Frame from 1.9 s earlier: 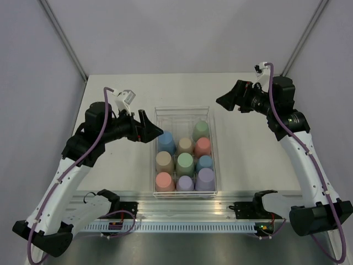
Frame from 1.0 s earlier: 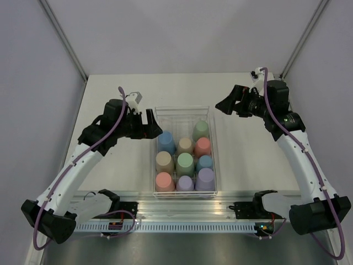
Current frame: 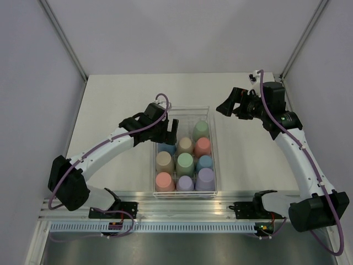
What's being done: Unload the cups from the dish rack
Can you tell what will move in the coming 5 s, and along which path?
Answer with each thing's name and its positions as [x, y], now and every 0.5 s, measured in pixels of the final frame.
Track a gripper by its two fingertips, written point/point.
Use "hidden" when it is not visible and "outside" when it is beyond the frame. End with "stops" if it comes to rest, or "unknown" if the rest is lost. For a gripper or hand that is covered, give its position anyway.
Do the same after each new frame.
large blue cup: [166, 144] [166, 144] [167, 134] [171, 120] [179, 127] [183, 126] [184, 122] [196, 112] [244, 107] [244, 119] [243, 121]
robot's left gripper: [157, 137]/[176, 141] [158, 136]/[172, 139] [156, 125]/[171, 128] [160, 123]/[170, 129] [169, 122]/[176, 128] [176, 122]/[182, 127] [174, 122]/[182, 127] [149, 126]/[162, 124] [143, 133]/[160, 132] [149, 134]/[168, 134] [148, 135]/[167, 136]
robot's right gripper: [218, 108]/[233, 111] [218, 109]/[233, 111] [217, 108]/[232, 110] [207, 108]/[209, 110] [202, 126]/[197, 125] [195, 136]/[194, 135] [192, 136]/[191, 136] [196, 111]/[196, 111] [240, 108]/[241, 108] [237, 124]/[238, 123] [229, 125]/[240, 124]

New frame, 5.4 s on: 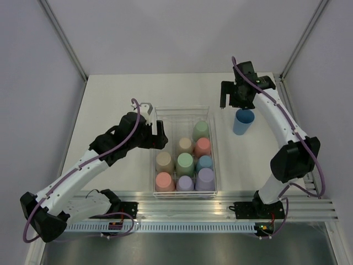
large beige cup: [164, 163] [164, 163] [164, 163] [164, 163] [166, 151] [169, 129] [172, 129] [174, 128] [174, 129] [181, 122] [229, 111]
robot's left gripper: [148, 137]/[167, 140] [155, 150]/[174, 155] [155, 154]/[173, 159] [159, 157]/[171, 161] [156, 147]/[170, 150] [156, 125]/[167, 124] [164, 128]/[168, 126] [168, 127]/[170, 124] [170, 126]/[170, 124] [161, 130]/[166, 127] [152, 135]/[162, 131]
robot's right gripper: [223, 107]/[242, 108] [218, 100]/[238, 101] [212, 107]/[231, 107] [212, 110]/[230, 110] [210, 111]/[227, 111] [193, 117]/[201, 117] [195, 125]/[196, 123] [187, 130]/[186, 128] [180, 131]/[180, 131] [181, 131]/[181, 131] [214, 106]/[214, 106]

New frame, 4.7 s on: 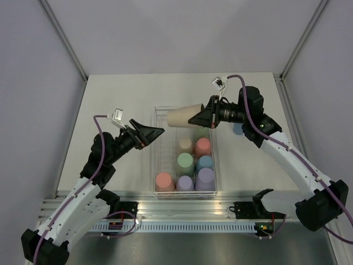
large beige cup: [185, 116] [259, 108] [271, 129] [262, 134] [257, 138] stops
large green cup: [185, 165] [185, 165] [185, 165] [185, 165] [185, 165] [185, 165] [185, 165] [185, 165] [184, 165] [183, 161] [180, 149]
robot's left gripper: [156, 133]/[163, 129] [152, 137]/[164, 133] [156, 141]/[170, 140] [154, 145]/[170, 145] [151, 148]/[168, 149] [161, 146]/[178, 150] [175, 149]/[193, 156] [178, 154]/[196, 163] [178, 158]/[193, 166] [173, 157]/[187, 164] [169, 138]/[181, 143]
robot's right gripper: [190, 120]/[190, 120] [250, 109]/[250, 109] [266, 130]/[266, 130] [253, 136]/[253, 136] [249, 135]/[255, 137] [244, 115]/[261, 121] [240, 115]/[258, 120] [238, 117]/[256, 121] [236, 118]/[254, 123] [234, 118]/[251, 122] [222, 119]/[236, 122]

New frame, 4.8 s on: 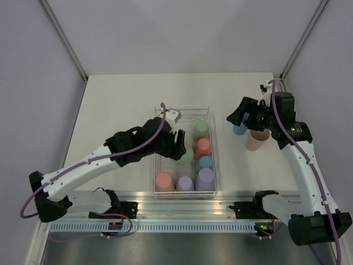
large green cup: [183, 153] [174, 140] [178, 137] [182, 134] [180, 132] [209, 119] [236, 127] [236, 134] stops
robot's left gripper: [171, 145]/[185, 150] [165, 136]/[172, 138] [174, 129]/[177, 132] [174, 129]/[177, 131] [172, 128]/[176, 129] [157, 132]/[167, 131] [163, 138]/[179, 140] [164, 137]/[183, 143] [171, 137]/[189, 146] [176, 139]/[193, 149] [181, 139]/[192, 146]
robot's right gripper: [228, 118]/[244, 122] [214, 122]/[221, 124] [201, 135]/[203, 134] [187, 138]/[187, 137] [181, 140]/[182, 140] [210, 113]/[211, 113] [226, 132]/[226, 132] [228, 140]/[229, 139] [221, 139]/[235, 137] [214, 117]/[234, 115] [213, 119]/[231, 117]

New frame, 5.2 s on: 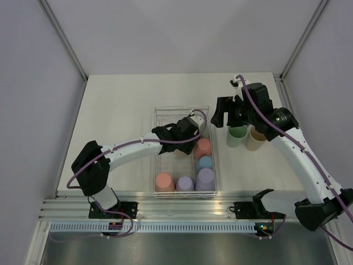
small beige cup: [184, 147] [178, 140] [179, 138] [183, 136] [186, 134] [191, 125] [234, 137] [239, 150] stops
robot's left gripper: [179, 139]/[190, 147] [169, 134]/[180, 139] [174, 136]/[180, 139] [178, 131]/[182, 133] [183, 128]/[185, 130] [168, 128]/[174, 128] [163, 134]/[178, 135] [164, 148]/[182, 155] [161, 154]/[178, 162] [174, 131]/[193, 138] [190, 123]/[208, 131]
robot's right gripper: [212, 120]/[229, 119] [198, 130]/[208, 127] [194, 136]/[197, 135] [193, 139]/[194, 138] [191, 137]/[191, 137] [193, 131]/[193, 131] [228, 138]/[228, 138] [233, 156]/[233, 156] [230, 155]/[231, 155] [224, 150]/[235, 148] [224, 128]/[246, 127]

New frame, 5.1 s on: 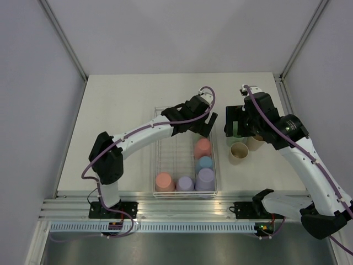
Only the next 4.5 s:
small green cup: [201, 131] [201, 131] [195, 133] [174, 117] [180, 128] [184, 125] [195, 119] [215, 109] [224, 112] [225, 120]
robot's left gripper: [191, 122]/[208, 131] [193, 125]/[209, 133] [192, 125]/[204, 130] [163, 114]/[171, 113] [173, 125]/[174, 121] [180, 126]/[179, 122] [183, 126]/[181, 120] [172, 128]/[174, 120] [169, 125]/[180, 122] [177, 131]/[193, 135]
robot's right gripper: [226, 129]/[247, 127] [228, 129]/[250, 128] [228, 128]/[248, 127] [205, 131]/[220, 129] [191, 131]/[199, 130] [189, 128]/[190, 128] [189, 127]/[189, 127] [217, 107]/[217, 107] [218, 116]/[218, 116] [217, 122]/[220, 121]

